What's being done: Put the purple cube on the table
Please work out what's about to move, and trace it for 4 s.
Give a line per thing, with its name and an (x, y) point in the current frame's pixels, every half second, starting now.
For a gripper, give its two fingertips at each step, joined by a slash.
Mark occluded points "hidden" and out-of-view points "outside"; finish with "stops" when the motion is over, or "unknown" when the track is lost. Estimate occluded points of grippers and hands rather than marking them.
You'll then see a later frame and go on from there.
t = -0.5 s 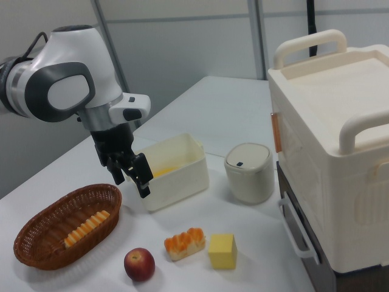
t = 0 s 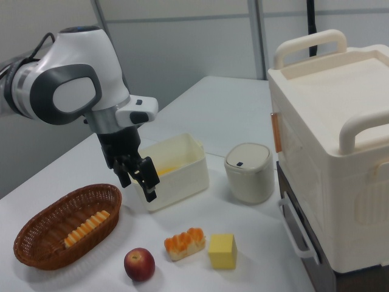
gripper: (152, 199)/(129, 186) (192, 223)/(158, 211) outside/(220, 285) outside outside outside outside (228, 264)/(207, 258) (200, 241)/(173, 233)

